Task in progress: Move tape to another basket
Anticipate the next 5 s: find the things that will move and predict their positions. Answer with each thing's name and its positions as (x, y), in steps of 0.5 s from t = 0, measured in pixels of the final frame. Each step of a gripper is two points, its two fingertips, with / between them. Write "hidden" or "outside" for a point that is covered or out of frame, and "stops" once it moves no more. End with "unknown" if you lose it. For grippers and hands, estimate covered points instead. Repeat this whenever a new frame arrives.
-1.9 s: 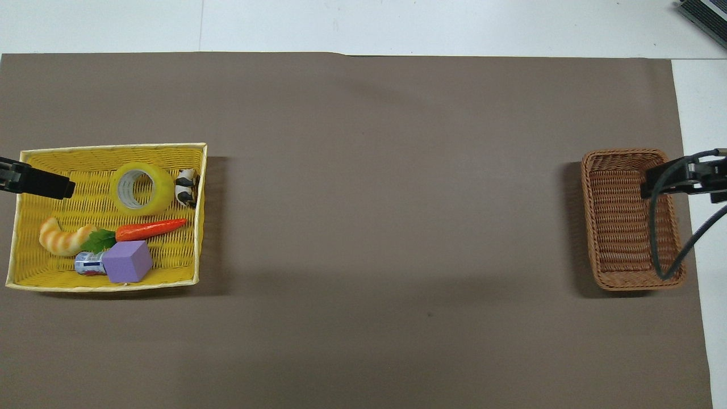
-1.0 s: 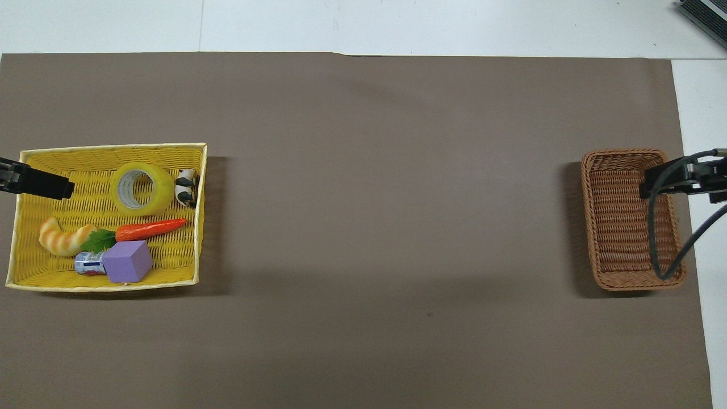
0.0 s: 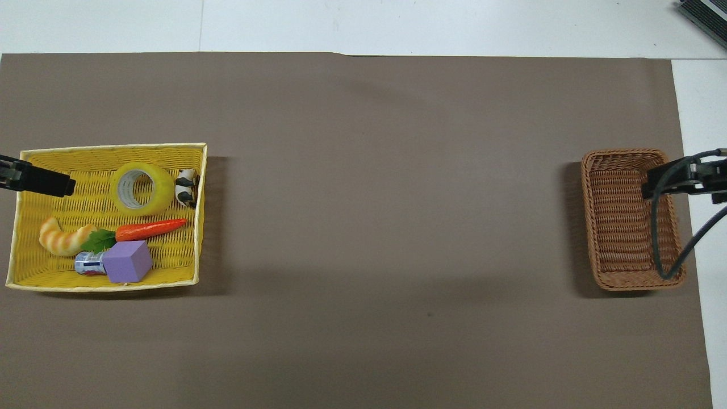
yellow tape roll: (142, 189) (142, 189) (142, 189) (142, 189) (142, 189) (142, 189) (141, 188) (144, 182) (190, 177) (272, 187) (313, 191)
robot's left gripper: (66, 187)/outside (71, 179)/(10, 164) (100, 178)/(48, 164) (125, 169)/(79, 157) (127, 174)/(84, 165) (135, 184)/(98, 178) (128, 184)/(116, 182) (121, 177)/(111, 175) (169, 174)/(159, 172) (250, 185)/(240, 185) (310, 191)/(300, 193)
robot's right gripper: (714, 196)/(648, 191) (712, 196)/(646, 192) (708, 201)/(643, 197) (706, 208)/(641, 203) (685, 220)/(624, 216) (615, 215)/(566, 214) (574, 212)/(533, 210) (523, 213)/(486, 214) (472, 208)/(438, 204) (433, 213)/(398, 211) (415, 214)/(377, 217)

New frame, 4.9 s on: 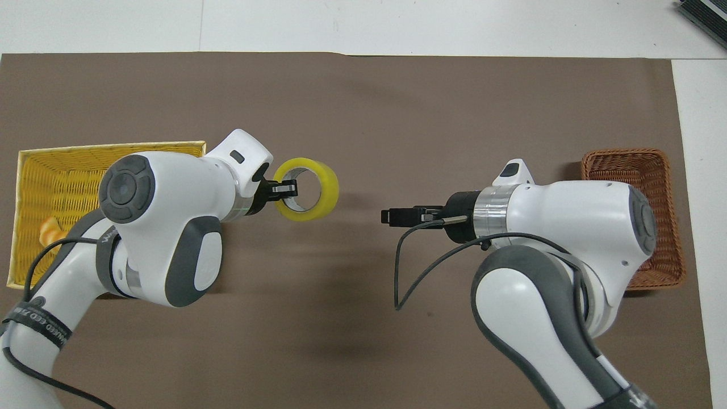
yellow tape roll: (307, 190) (351, 197) (366, 194) (368, 192) (370, 206) (400, 205) (451, 202) (535, 207) (616, 220) (640, 236) (639, 234)
robot's left gripper: (302, 190)/(292, 192) (341, 201)/(331, 203) (349, 195)/(339, 198) (352, 193)/(340, 197) (363, 179)/(321, 193) (297, 175)/(252, 181) (200, 152)/(151, 146) (124, 152)/(65, 140) (80, 178)/(14, 165) stops
robot's right gripper: (417, 214)/(379, 216) (415, 196)/(374, 196) (406, 195)/(370, 194) (387, 195)/(383, 195) (384, 207)/(384, 207) (407, 207)/(407, 207) (474, 203)/(474, 203) (550, 210)/(550, 210) (633, 223)/(633, 223) (663, 233)/(651, 233) (692, 240)/(645, 240)

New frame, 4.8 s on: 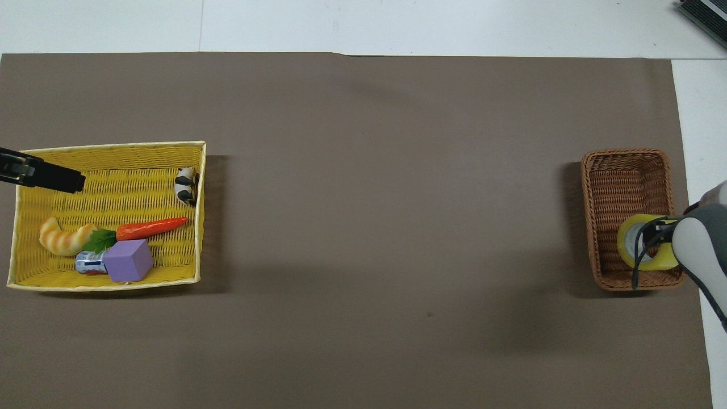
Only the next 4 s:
yellow tape roll: (650, 242) (628, 225) (626, 212) (625, 204) stops
robot's right gripper: (682, 242)/(650, 242) (691, 238)/(643, 239) (693, 216)/(643, 219) (682, 170)/(624, 174) (688, 165)/(626, 167) (708, 163)/(643, 163) (717, 177)/(649, 176) (722, 184)/(654, 183) (726, 197)/(659, 196)

